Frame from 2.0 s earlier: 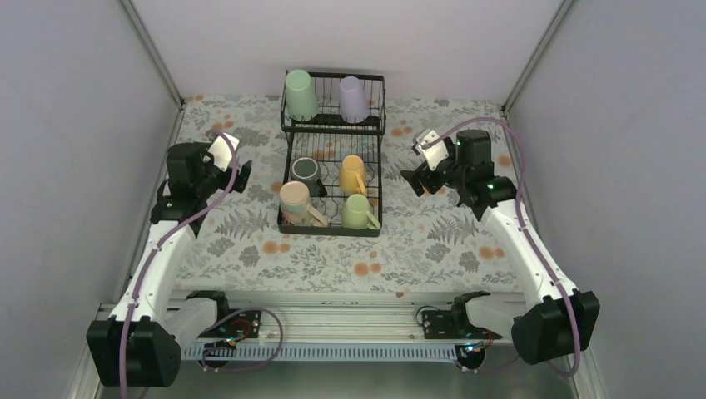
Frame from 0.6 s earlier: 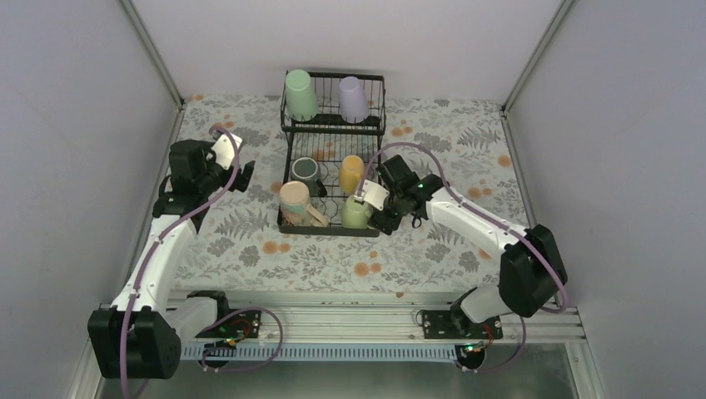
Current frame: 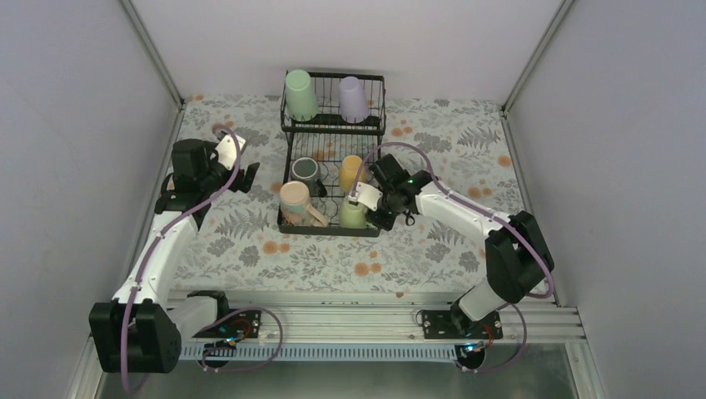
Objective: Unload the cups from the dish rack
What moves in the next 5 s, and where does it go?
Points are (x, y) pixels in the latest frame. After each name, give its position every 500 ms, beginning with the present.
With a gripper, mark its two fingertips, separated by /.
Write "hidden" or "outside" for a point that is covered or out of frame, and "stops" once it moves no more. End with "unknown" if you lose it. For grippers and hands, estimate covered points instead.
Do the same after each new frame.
light green mug: (355, 212) (348, 195) (325, 143) (311, 136) (307, 137) (305, 135) (304, 134) (307, 136) (282, 138) (219, 135) (203, 148)
robot's left gripper: (225, 146)/(258, 164) (233, 138)/(264, 158) (245, 132)/(275, 162) (262, 127)/(286, 159) (275, 121)/(294, 150) (288, 123)/(296, 136) (290, 121)/(292, 124) (292, 123)/(294, 126) (263, 125)/(265, 127) (195, 123)/(197, 125) (171, 151)/(172, 152)
robot's right gripper: (368, 220)/(371, 215) (364, 200)/(365, 196) (347, 147)/(348, 143) (330, 148)/(330, 144) (324, 151)/(324, 148) (322, 146)/(321, 144) (320, 150)/(319, 146) (321, 153)/(321, 140) (327, 156)/(332, 135) (327, 186)/(335, 160) (320, 202)/(328, 173)

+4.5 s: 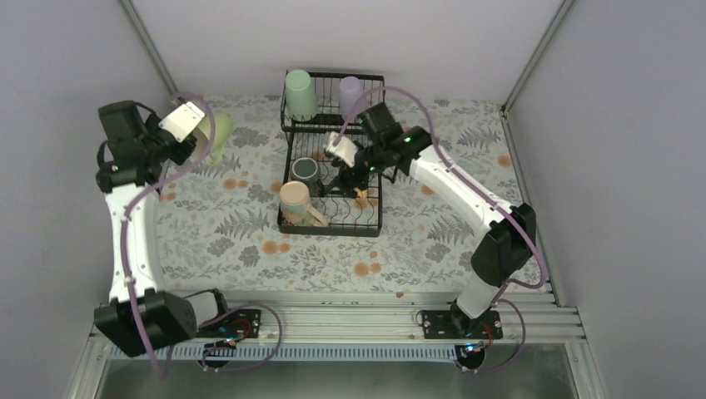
light green mug: (215, 134) (203, 149) (190, 163) (201, 171) (200, 167) (199, 166) (197, 165) (196, 164) hidden hidden (196, 164)
cream and teal patterned mug: (298, 204) (298, 204) (298, 204) (298, 204) (298, 204) (298, 204) (298, 204) (296, 202) (296, 195) (293, 158) (292, 143)
robot's left gripper: (190, 123)/(193, 125) (171, 153)/(172, 154) (172, 154)/(174, 156) (190, 161)/(191, 162) (186, 155)/(188, 157) (180, 152)/(192, 163) (169, 125)/(185, 140) (191, 121)/(218, 146) (219, 131)/(243, 160) (231, 140)/(257, 172) (232, 133)/(260, 162)
robot's right gripper: (326, 192)/(333, 166) (319, 202)/(327, 173) (314, 208)/(322, 180) (321, 216)/(330, 188) (317, 215)/(325, 186) (316, 216)/(324, 188) (313, 224)/(320, 195) (314, 208)/(315, 205) (316, 206)/(317, 201) (314, 166)/(315, 162) (310, 154)/(311, 152)

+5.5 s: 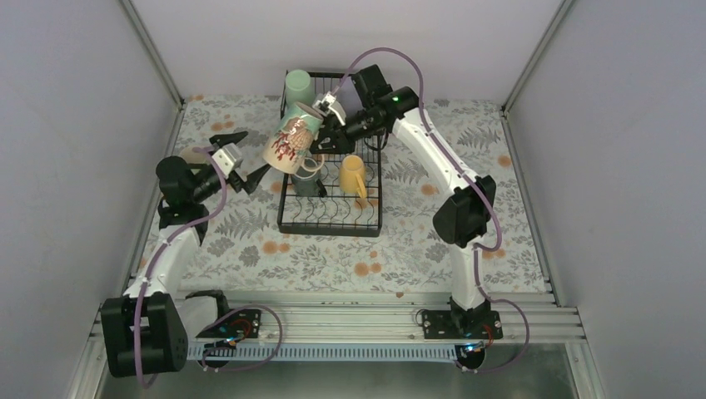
cream and teal patterned mug: (293, 139) (293, 138) (292, 136) (290, 132) (290, 133) (277, 137) (233, 146) (194, 185) (168, 212) stops
robot's left gripper: (247, 133)/(271, 163) (260, 134)/(278, 156) (271, 134)/(276, 142) (269, 131)/(272, 134) (268, 127)/(270, 129) (258, 131)/(260, 134) (209, 135)/(211, 138) (177, 169)/(179, 172) (152, 197)/(154, 199) (152, 201)/(153, 203) (155, 203)/(156, 205)
robot's right gripper: (312, 149)/(313, 147) (312, 149)/(312, 146) (307, 148)/(308, 146) (305, 147)/(305, 146) (304, 149)/(304, 145) (306, 150)/(307, 139) (315, 153)/(320, 135) (321, 157)/(327, 136) (317, 160)/(323, 137) (312, 166)/(318, 142) (312, 172)/(319, 148)

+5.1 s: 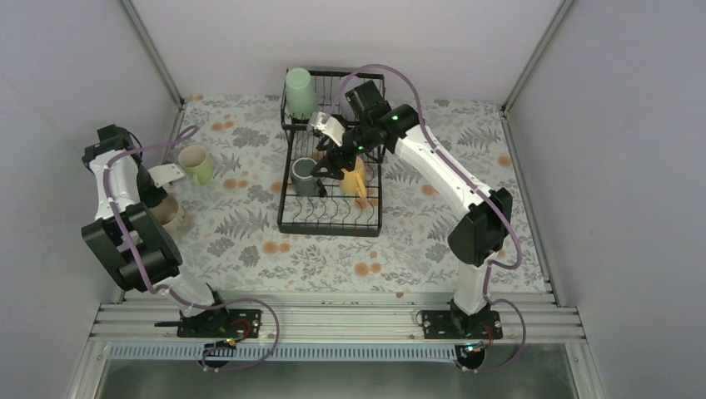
dark grey-green mug: (307, 176) (307, 176) (307, 176) (307, 176) (307, 176) (306, 176) (302, 175) (301, 174) (301, 165) (320, 101) (315, 107)
robot's left gripper: (154, 201)/(156, 203) (159, 200)/(160, 202) (155, 195)/(161, 203) (148, 183)/(162, 199) (137, 135)/(165, 165) (163, 99)/(203, 125) (177, 106)/(215, 130) (183, 106)/(221, 131) (211, 130)/(242, 161) (222, 137)/(256, 167) (233, 117)/(266, 147)
robot's right gripper: (312, 174)/(319, 149) (314, 178)/(321, 153) (317, 180)/(324, 154) (321, 193)/(328, 166) (316, 196)/(325, 170) (313, 201)/(323, 179) (311, 197)/(320, 177) (316, 186)/(317, 183) (311, 181)/(313, 178) (335, 119)/(337, 116) (333, 128)/(333, 126)

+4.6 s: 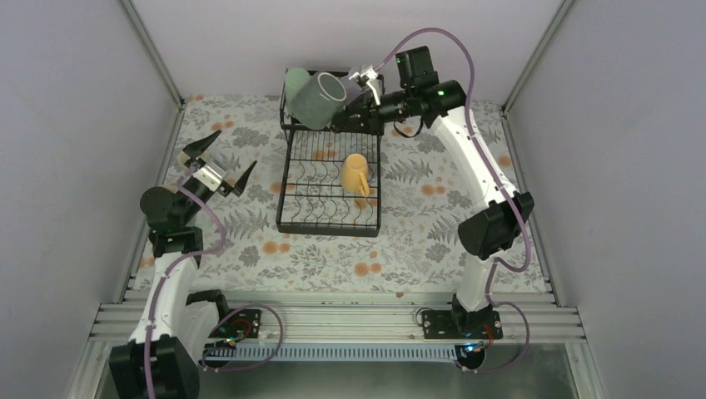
dark grey-green mug: (319, 100) (314, 108) (312, 115) (311, 117) (309, 116) (292, 112) (253, 129) (242, 182) (247, 189) (245, 195) (244, 194)
robot's left gripper: (220, 132)/(255, 161) (241, 115)/(274, 145) (266, 94)/(297, 126) (292, 99)/(304, 115) (296, 105)/(298, 107) (269, 81)/(270, 83) (240, 110)/(241, 112) (238, 163)/(238, 165) (249, 171)/(249, 173) (245, 180)/(245, 182) (243, 180)/(243, 182)
robot's right gripper: (335, 123)/(336, 120) (332, 130)/(332, 128) (329, 136)/(328, 134) (328, 140)/(327, 138) (325, 144)/(322, 140) (328, 141)/(335, 123) (350, 170)/(362, 148) (359, 196)/(372, 173) (359, 185)/(375, 164) (358, 187)/(374, 167) (358, 192)/(371, 176)

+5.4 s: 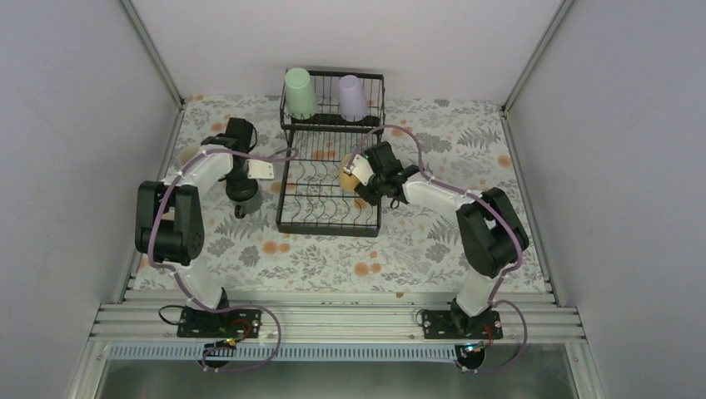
yellow mug: (353, 174) (347, 181) (346, 159) (364, 131) (366, 122) (365, 118) (370, 113) (372, 107) (370, 90) (369, 102) (368, 107)
robot's left gripper: (241, 173)/(242, 185) (236, 142)/(241, 172) (233, 95)/(249, 134) (262, 92)/(288, 130) (308, 96)/(327, 136) (338, 96)/(351, 123) (353, 100)/(354, 102) (360, 93)/(361, 95) (359, 58)/(360, 60) (358, 89)/(359, 90) (361, 96)/(362, 98)
robot's right gripper: (358, 191)/(366, 180) (358, 188)/(360, 184) (353, 162)/(356, 159) (384, 135)/(384, 133) (381, 138)/(381, 136) (378, 136)/(378, 135) (377, 133)/(376, 133) (381, 139)/(392, 122) (377, 146)/(400, 119) (378, 131)/(402, 107) (376, 126)/(399, 106)

